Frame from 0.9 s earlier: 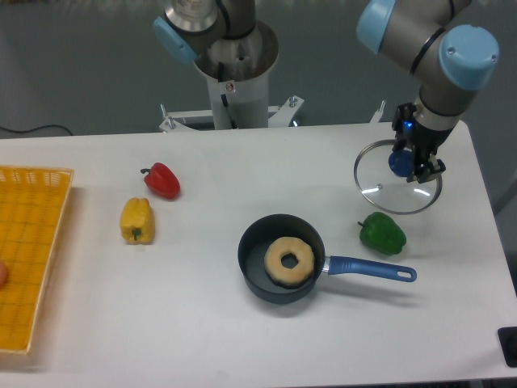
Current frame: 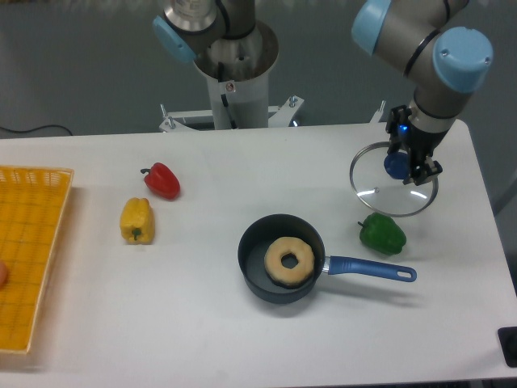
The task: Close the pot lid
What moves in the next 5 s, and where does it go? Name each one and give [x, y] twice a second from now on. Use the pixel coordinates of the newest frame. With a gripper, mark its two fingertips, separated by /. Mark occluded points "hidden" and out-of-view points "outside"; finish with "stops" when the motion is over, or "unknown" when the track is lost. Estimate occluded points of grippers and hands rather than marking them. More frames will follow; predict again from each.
glass pot lid with blue knob: [394, 179] [380, 188] [356, 199] [336, 210] [315, 221] [301, 230] [292, 238] [284, 245] [283, 246] [282, 249] [280, 250]
gripper: [408, 179]/[395, 155] [392, 188]/[378, 164] [369, 199]/[351, 177] [339, 211]/[319, 190] [323, 222]/[303, 202] [315, 227]/[294, 207] [306, 235]/[283, 217] [297, 242]/[275, 224] [296, 243]/[274, 225] [296, 244]/[273, 227] [293, 247]/[270, 230]

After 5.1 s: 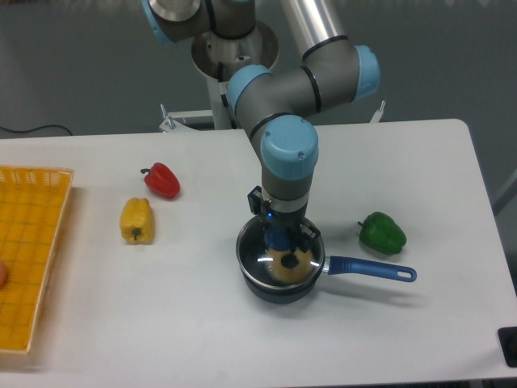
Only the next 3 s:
gripper: [293, 247]/[270, 230] [294, 248]/[271, 230] [295, 248]/[272, 230] [295, 249]/[272, 231] [297, 251]/[269, 229] [302, 254]/[267, 227] [318, 251]/[283, 220]

